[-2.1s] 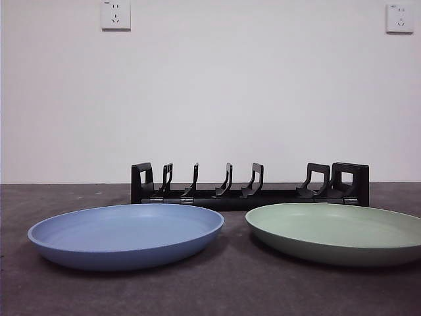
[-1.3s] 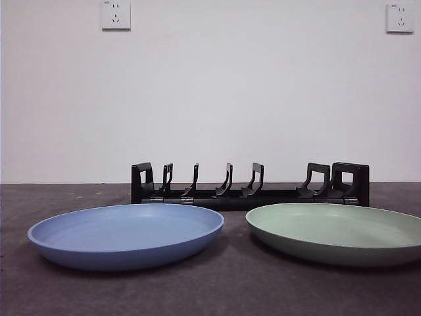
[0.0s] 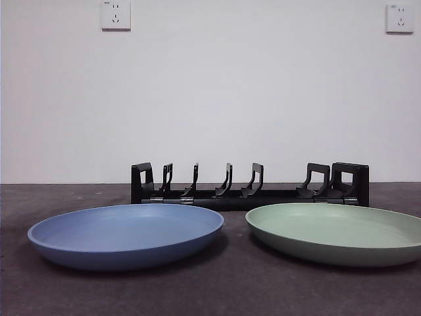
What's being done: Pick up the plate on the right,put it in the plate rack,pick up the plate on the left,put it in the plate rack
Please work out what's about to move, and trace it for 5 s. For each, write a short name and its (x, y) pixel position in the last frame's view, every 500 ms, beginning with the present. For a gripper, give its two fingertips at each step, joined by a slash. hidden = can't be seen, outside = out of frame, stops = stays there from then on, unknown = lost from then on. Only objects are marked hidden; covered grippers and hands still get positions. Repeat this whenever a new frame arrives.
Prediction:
green plate: (339, 234) (339, 234) (339, 234) (339, 234) (339, 234) (339, 234) (339, 234) (333, 234) (332, 181) (323, 106) (298, 57)
left gripper: outside outside outside outside outside outside outside outside outside (164, 37)/(179, 0) (176, 54)/(196, 6)
right gripper: outside outside outside (404, 67)/(420, 75) (383, 170)/(420, 176) (380, 206)/(420, 213) (382, 221)/(416, 227) (396, 224)/(402, 226) (394, 167)/(400, 170) (388, 93)/(395, 96) (370, 49)/(377, 52)

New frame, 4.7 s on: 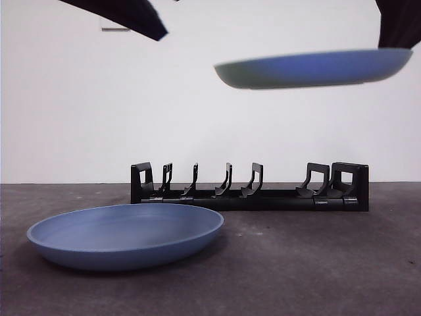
green plate: (314, 68) (284, 47) (283, 47) (278, 44) (276, 41) (256, 35) (231, 24) (204, 65) (202, 94) (200, 118) (192, 138)
left gripper: (164, 37)/(179, 0) (187, 68)/(211, 12) (202, 57)/(219, 19) (208, 51)/(212, 40) (210, 51)/(213, 42) (211, 45)/(214, 36) (230, 2)/(230, 1) (218, 36)/(216, 34) (216, 67)/(214, 64) (215, 93)/(213, 91) (207, 111)/(205, 109)
right gripper: (383, 59)/(390, 63) (358, 39)/(365, 43) (357, 39)/(363, 43) (350, 36)/(357, 41) (346, 34)/(352, 40) (324, 16)/(334, 48) outside outside outside outside outside

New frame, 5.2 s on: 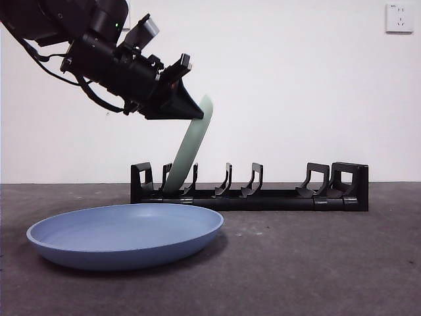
blue plate: (126, 237) (126, 237) (126, 237) (126, 237) (126, 237) (126, 237) (126, 237) (126, 237) (136, 205) (158, 139) (206, 55)
left gripper: (203, 117)/(201, 115) (201, 125)/(199, 124) (204, 121)/(191, 128) (197, 83)/(184, 93) (182, 14)/(162, 34) outside outside outside outside outside (116, 43)/(148, 0)
right gripper: outside outside outside outside outside (260, 70)/(293, 101) (216, 160)/(251, 181) (201, 214)/(237, 223) (214, 194)/(239, 201) (240, 132)/(250, 135) (292, 59)/(297, 62)

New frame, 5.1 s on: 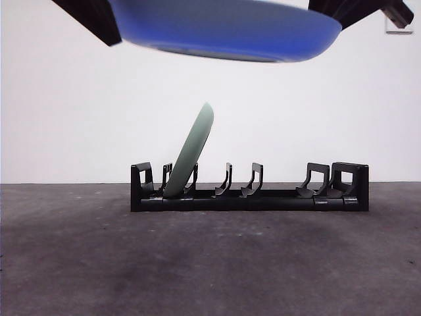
blue plate: (223, 28) (226, 26) (254, 14) (274, 15) (265, 58) (254, 113) (250, 143) (252, 151) stops
left gripper: (116, 43)/(148, 0) (145, 27)/(158, 6) outside outside (280, 31)/(278, 31) (274, 96)/(271, 95) (268, 129)/(265, 129) (273, 140)/(260, 141) (260, 70)/(240, 78) outside outside

